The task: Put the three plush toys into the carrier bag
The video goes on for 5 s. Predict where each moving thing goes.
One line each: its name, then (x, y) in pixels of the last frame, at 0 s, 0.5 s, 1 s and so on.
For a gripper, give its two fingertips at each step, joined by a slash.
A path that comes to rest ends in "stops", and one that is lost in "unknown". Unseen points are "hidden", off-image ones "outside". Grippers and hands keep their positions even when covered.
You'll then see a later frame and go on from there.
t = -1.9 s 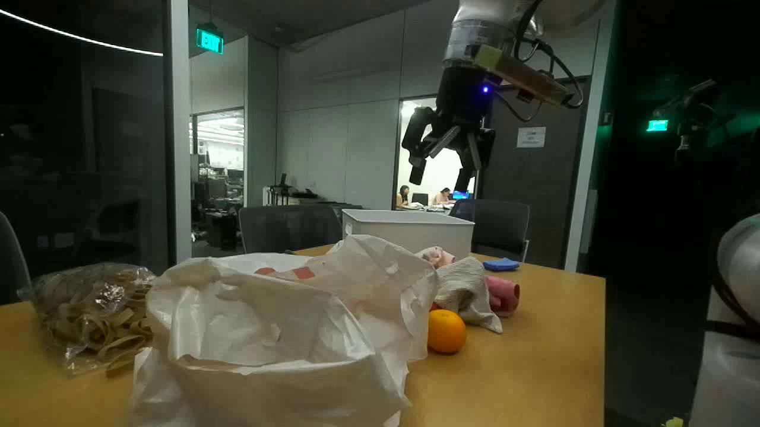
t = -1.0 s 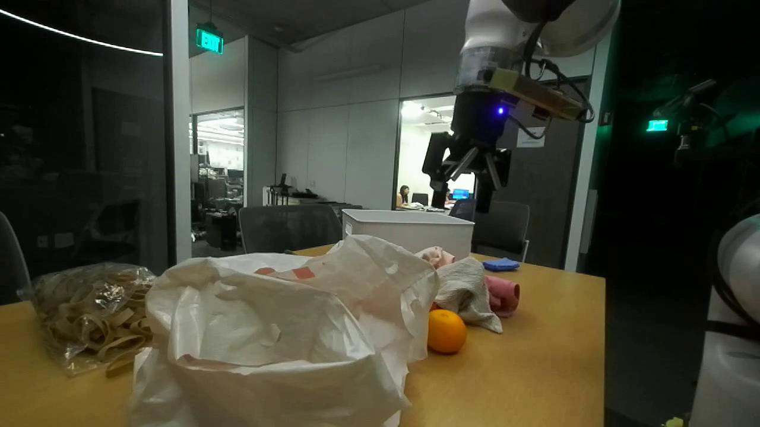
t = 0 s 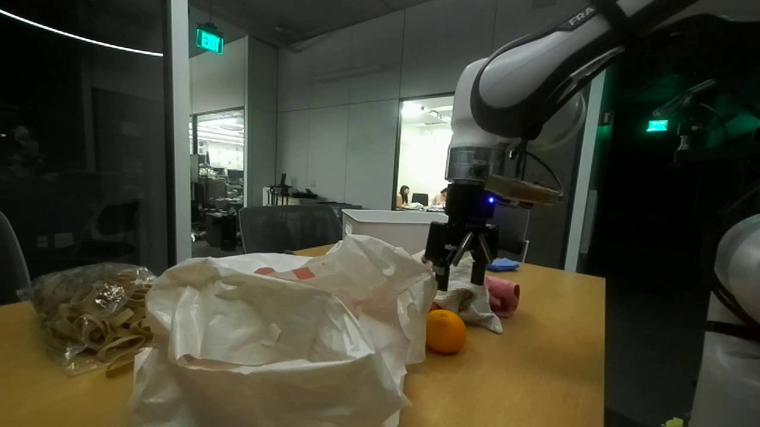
orange plush ball: (444, 331) (444, 331) (444, 331) (444, 331) (442, 330) (429, 280) (416, 221) (398, 211) (376, 265) hidden hidden
gripper: (476, 282)/(444, 289) (478, 297)/(446, 305) (482, 313)/(450, 323) (467, 323)/(437, 332) (458, 327)/(434, 334) (445, 285)/(421, 290) (434, 221)/(409, 221) (410, 214)/(389, 206) (399, 271)/(381, 273) (347, 294)/(321, 303) (351, 276)/(315, 280)

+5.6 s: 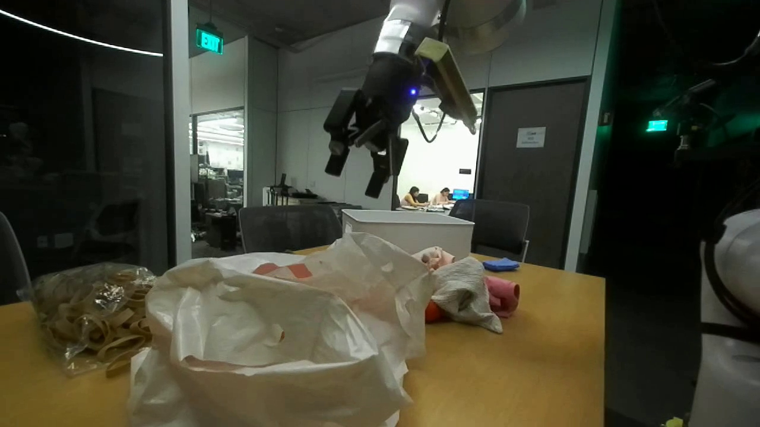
red plush radish with green leaves: hidden hidden hidden hidden hidden hidden hidden hidden (316, 206) (345, 189) (379, 185)
gripper: (371, 197)/(335, 178) (358, 189)/(322, 172) (355, 207)/(319, 198) (351, 231)/(319, 231) (337, 262)/(306, 265) (343, 278)/(315, 283) (329, 277)/(319, 278) (321, 250)/(317, 250) (327, 200)/(323, 199) (349, 176)/(346, 174) (388, 185)/(388, 183)

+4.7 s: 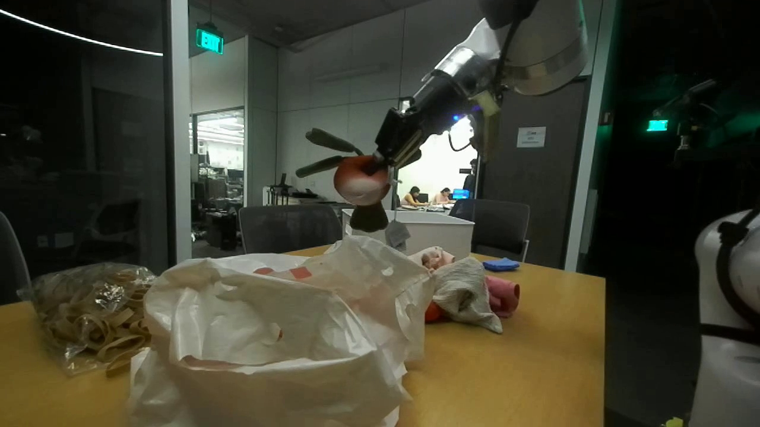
red plush radish with green leaves: (359, 180) (380, 203) (344, 269) (329, 291) (318, 306) (307, 322) stops
gripper: (369, 179)/(367, 177) (394, 201)/(395, 199) (359, 271)/(359, 271) (316, 297)/(315, 299) (304, 303)/(302, 308) (299, 240)/(286, 241) (307, 201)/(280, 198) (324, 245)/(296, 252) (305, 244)/(272, 251) (298, 259)/(263, 268) (310, 262)/(277, 272)

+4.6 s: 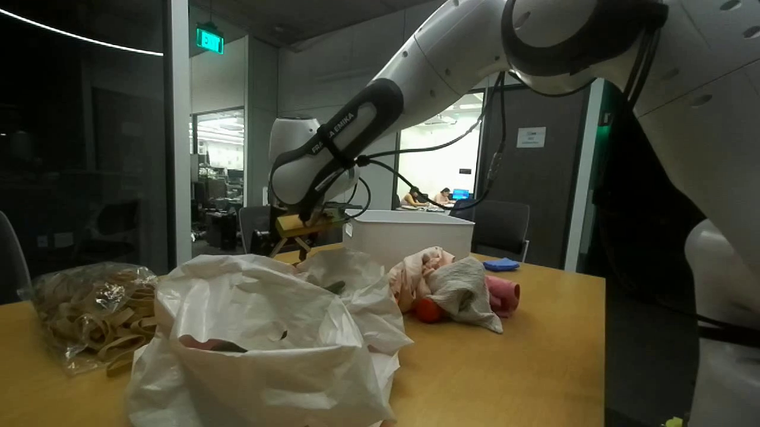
gripper: (301, 260)/(267, 270) (312, 262)/(279, 272) (309, 263)/(290, 268) (306, 266)/(304, 266) (302, 254)/(299, 254) (300, 219)/(297, 219) (308, 204)/(298, 203) (316, 241)/(285, 241) (313, 253)/(279, 258) (313, 263)/(281, 270) (312, 267)/(280, 275)

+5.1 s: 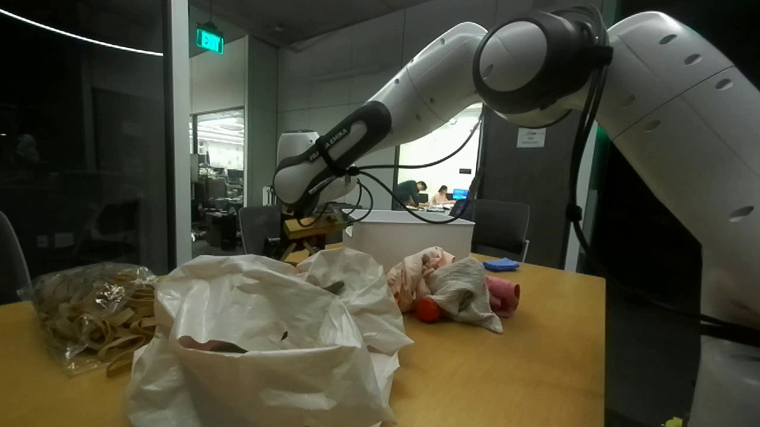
brown plush moose: (285, 273) (285, 273) (285, 273) (285, 273) (285, 273) (284, 272) (283, 271) (284, 250) (285, 227) (297, 199) (339, 184)
gripper: (311, 267)/(281, 275) (301, 270)/(289, 273) (297, 270)/(294, 271) (299, 262)/(282, 264) (294, 262)/(258, 260) (291, 275)/(260, 274) (282, 272)/(270, 271) (282, 263)/(277, 263) (285, 223)/(280, 222) (294, 195)/(288, 193) (338, 180)/(333, 176)

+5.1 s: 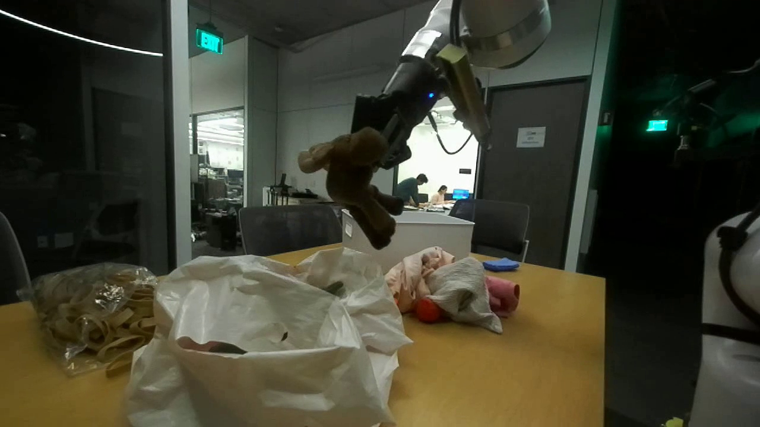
brown plush moose: (353, 181) (374, 218) (344, 267) (321, 278) (296, 280) (275, 282) hidden hidden hidden hidden hidden
white plastic carrier bag: (268, 340) (268, 340) (268, 341) (267, 343) (249, 343) (234, 343) (233, 344) (233, 342) stops
gripper: (358, 184)/(353, 179) (380, 222)/(376, 217) (347, 272)/(344, 269) (328, 284)/(324, 282) (307, 310)/(303, 309) (271, 280)/(266, 279) (264, 310)/(259, 310) (257, 349)/(250, 349) (268, 300)/(242, 295) (300, 232)/(271, 233) (348, 200)/(318, 210)

